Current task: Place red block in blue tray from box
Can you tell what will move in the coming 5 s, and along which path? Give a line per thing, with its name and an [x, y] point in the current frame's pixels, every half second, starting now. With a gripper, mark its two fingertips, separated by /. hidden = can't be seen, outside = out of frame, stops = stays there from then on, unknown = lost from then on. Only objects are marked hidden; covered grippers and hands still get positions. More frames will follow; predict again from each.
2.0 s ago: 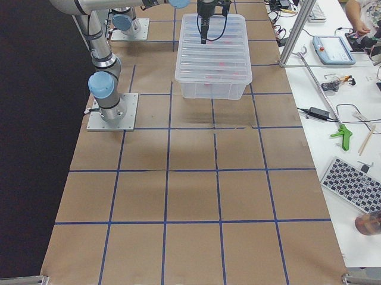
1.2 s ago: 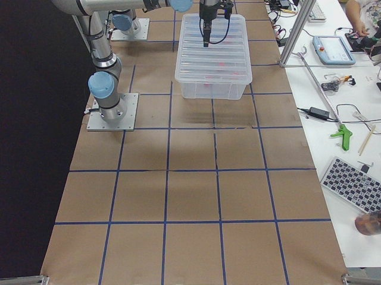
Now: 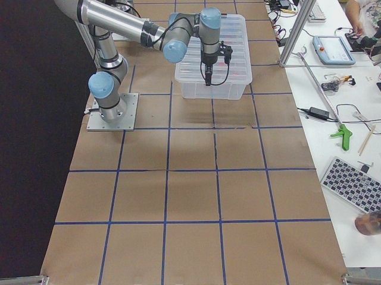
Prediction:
clear plastic box lid: [214, 48] [214, 49] [214, 52] [214, 58] [214, 62] [213, 65] [213, 69] stops
robot's left gripper: outside outside outside outside outside outside outside outside outside/[205, 0] [212, 5]/[201, 9] [212, 19]/[200, 22]
robot's right gripper: [206, 76]/[205, 89] [206, 82]/[205, 95] [206, 85]/[206, 98] [206, 93]/[206, 106] [205, 100]/[204, 114] [204, 106]/[204, 120] [206, 105]/[206, 120] [212, 83]/[212, 97] [214, 48]/[213, 61] [210, 31]/[208, 43] [208, 30]/[206, 42]

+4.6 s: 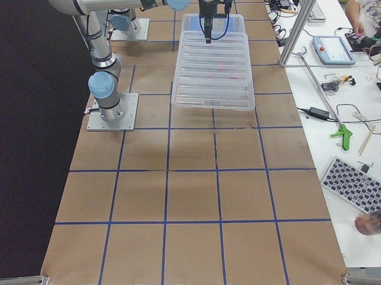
red block: [211, 42] [211, 42] [211, 42] [211, 42] [211, 42] [211, 42] [211, 42] [211, 42] [211, 34] [211, 23] hidden
robot's left gripper: [212, 6]/[201, 10] [212, 21]/[200, 24] [211, 30]/[199, 34] [213, 34]/[200, 36] [216, 36]/[204, 38] [215, 40]/[203, 41] [213, 43]/[204, 44] [211, 41]/[207, 41] [213, 29]/[207, 29] [210, 18]/[205, 19] [210, 8]/[205, 9]

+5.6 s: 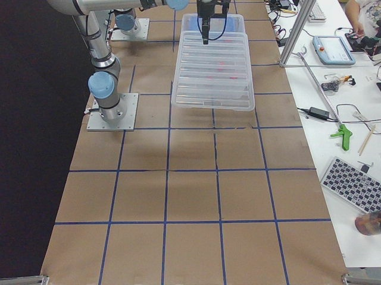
robot's left gripper: outside [207, 5]/[202, 6] [210, 16]/[206, 16] [212, 20]/[208, 20] [212, 22]/[208, 23] [216, 22]/[206, 22] [221, 10]/[209, 10] outside outside outside outside
robot's right gripper: [207, 33]/[206, 45] [207, 33]/[206, 45] [208, 35]/[207, 47] [209, 38]/[208, 50] [209, 38]/[208, 50] [209, 39]/[208, 50] [210, 40]/[209, 52] [213, 56]/[211, 69] [210, 81]/[208, 96] [208, 103]/[205, 119] [206, 114]/[204, 130]

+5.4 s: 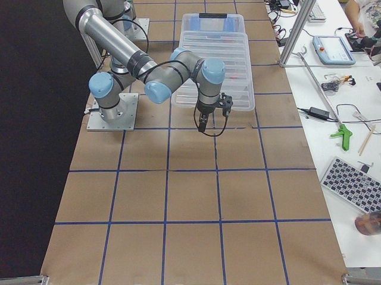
clear plastic box lid: [213, 70] [213, 69] [214, 68] [214, 66] [214, 61] [214, 57] [214, 53] [214, 49] stops
robot's right gripper: [204, 115]/[201, 131] [202, 114]/[199, 129] [202, 111]/[199, 126] [203, 105]/[201, 121] [204, 99]/[203, 114] [203, 92]/[202, 107] [203, 88]/[202, 103] [203, 83]/[202, 98] [206, 80]/[206, 95] [208, 64]/[207, 77] [204, 40]/[203, 52]

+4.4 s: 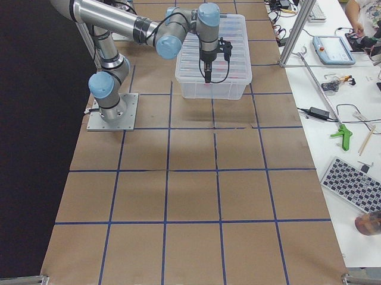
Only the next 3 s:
robot's right gripper: [208, 69]/[208, 83] [206, 44]/[204, 56] [201, 32]/[200, 43] stops

